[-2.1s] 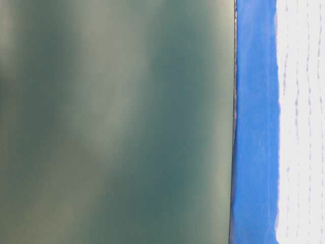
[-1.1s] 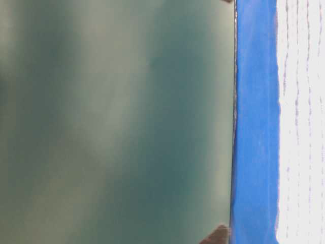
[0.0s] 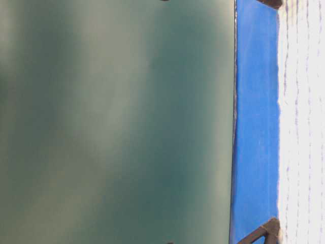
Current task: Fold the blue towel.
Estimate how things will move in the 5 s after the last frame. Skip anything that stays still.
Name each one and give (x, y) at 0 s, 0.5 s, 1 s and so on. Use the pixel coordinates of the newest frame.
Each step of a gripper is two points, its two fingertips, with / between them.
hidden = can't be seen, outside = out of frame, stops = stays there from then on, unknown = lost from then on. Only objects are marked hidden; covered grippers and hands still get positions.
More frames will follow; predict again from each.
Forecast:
white towel with blue stripes: (303, 122) (302, 121) (295, 122) (297, 120) (300, 117) hidden hidden hidden hidden hidden hidden
left gripper: (273, 219)/(278, 221) (264, 222)/(268, 224) (246, 223)/(250, 226) (247, 223)/(252, 226) outside outside outside outside outside outside outside
right gripper: (277, 7)/(280, 5) (258, 14)/(262, 12) (242, 11)/(246, 9) (245, 10)/(249, 7) outside outside outside outside outside outside outside

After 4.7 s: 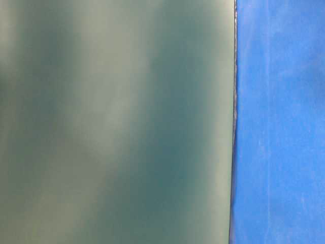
white towel with blue stripes: hidden hidden hidden (262, 122) (266, 122) (269, 109) (271, 73) (270, 52) (281, 62) (287, 78) (287, 94)
left gripper: outside outside outside outside outside (236, 144)/(244, 149) (248, 42)/(256, 45) (259, 11)/(267, 13) (301, 41)/(304, 46) (324, 76)/(324, 83) (324, 91)/(324, 102)
right gripper: outside outside outside outside outside (174, 38)/(178, 35) (170, 78)/(173, 75) (175, 86)/(178, 83) (189, 93)/(193, 90) (202, 106)/(206, 103) (206, 113)/(210, 110)

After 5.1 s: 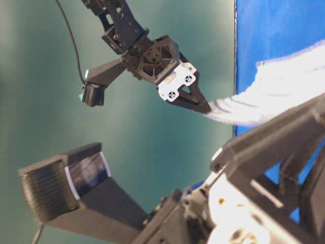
white towel with blue stripes: (287, 97) (294, 106) (295, 106) (295, 106) (295, 106) (295, 106) (295, 106) (294, 106) (291, 105) (284, 104) (279, 103)
left gripper: (324, 93)/(324, 104) (242, 169)/(256, 193) (139, 198)/(147, 202) (137, 206)/(145, 209) (167, 178)/(173, 180) (216, 141)/(222, 144) (252, 134)/(256, 136) (262, 135)/(265, 138) (255, 136)/(259, 139) (237, 135)/(241, 138) (229, 136)/(232, 138)
right gripper: (206, 113)/(210, 111) (177, 94)/(182, 92) (150, 50)/(156, 45) (149, 38)/(157, 32) (178, 47)/(184, 43) (227, 67)/(231, 64) (261, 77)/(265, 74) (263, 78)/(267, 75) (256, 80)/(259, 77) (237, 80)/(241, 78) (227, 78)/(230, 75)

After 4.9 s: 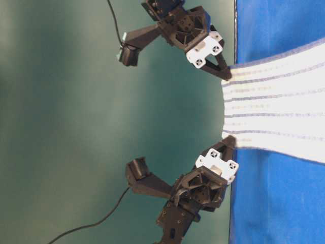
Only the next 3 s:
white towel with blue stripes: (280, 103) (275, 103) (287, 98) (300, 93) (312, 91) (311, 95) (311, 99)
left gripper: (231, 136)/(234, 138) (221, 135)/(226, 138) (255, 144)/(260, 147) (290, 153)/(295, 156) (322, 160)/(324, 164) (292, 167)/(310, 181) (266, 173)/(298, 195)
right gripper: (227, 80)/(231, 77) (225, 70)/(229, 67) (250, 58)/(255, 53) (274, 45)/(281, 40) (304, 36)/(311, 30) (279, 41)/(291, 32) (257, 45)/(273, 34)

